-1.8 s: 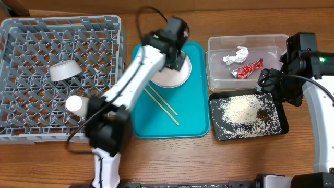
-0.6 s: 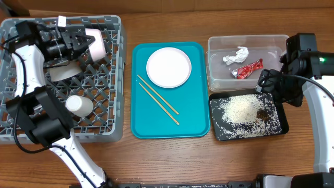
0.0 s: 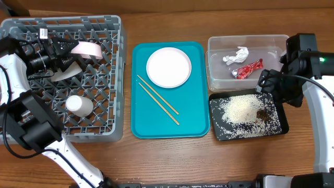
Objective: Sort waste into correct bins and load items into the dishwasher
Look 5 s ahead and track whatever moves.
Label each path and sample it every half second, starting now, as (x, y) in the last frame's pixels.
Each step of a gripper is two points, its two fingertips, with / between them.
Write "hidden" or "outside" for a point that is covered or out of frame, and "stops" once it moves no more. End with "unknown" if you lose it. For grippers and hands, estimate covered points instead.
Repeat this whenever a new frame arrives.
wooden chopstick: (159, 104) (159, 104) (159, 104) (159, 104) (159, 104) (159, 104) (153, 106) (144, 105) (118, 84) hidden hidden
robot's left gripper: (77, 54)/(78, 42) (66, 39)/(83, 32) (130, 82)/(156, 73) (140, 109)/(163, 101) (143, 110)/(162, 103) (145, 110)/(165, 105) (149, 112)/(158, 110) (146, 112)/(146, 112) (119, 80)/(119, 80) (105, 82)/(118, 82) (140, 89)/(157, 86)

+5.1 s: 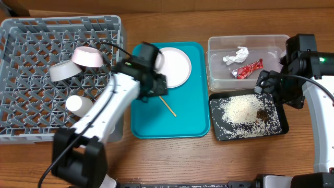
wooden chopstick: (158, 95) (158, 95) (147, 91) (117, 60) hidden hidden hidden hidden hidden hidden hidden
pale pink plate: (169, 67) (169, 67) (169, 67) (169, 67) (169, 67) (169, 67) (161, 72) (150, 79) (141, 52) (115, 50) (111, 62)
robot's left gripper: (148, 93)/(165, 90) (157, 108)/(168, 105) (150, 104)/(151, 104) (120, 78)/(120, 78) (106, 82)/(119, 80) (156, 67)/(173, 73) (167, 85)/(179, 91) (173, 85)/(173, 86) (156, 49)/(157, 49) (120, 42)/(121, 42) (110, 51)/(117, 47)

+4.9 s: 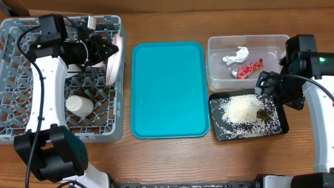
pale pink plate: (114, 59) (98, 73) (96, 69) stops
robot's left gripper: (116, 49)/(117, 48) (89, 64)/(110, 54) (94, 84)/(121, 77) (98, 104)/(127, 101) (96, 124)/(125, 122) (96, 124)/(125, 123) (96, 124)/(125, 123) (96, 124)/(125, 123) (96, 124)/(125, 123) (95, 125)/(124, 123) (97, 109)/(125, 109)
robot's right gripper: (257, 92)/(284, 102) (245, 69)/(271, 77) (233, 67)/(259, 70) (243, 91)/(271, 93) (246, 110)/(274, 112) (251, 104)/(282, 104) (251, 105)/(282, 102) (243, 106)/(271, 104) stops

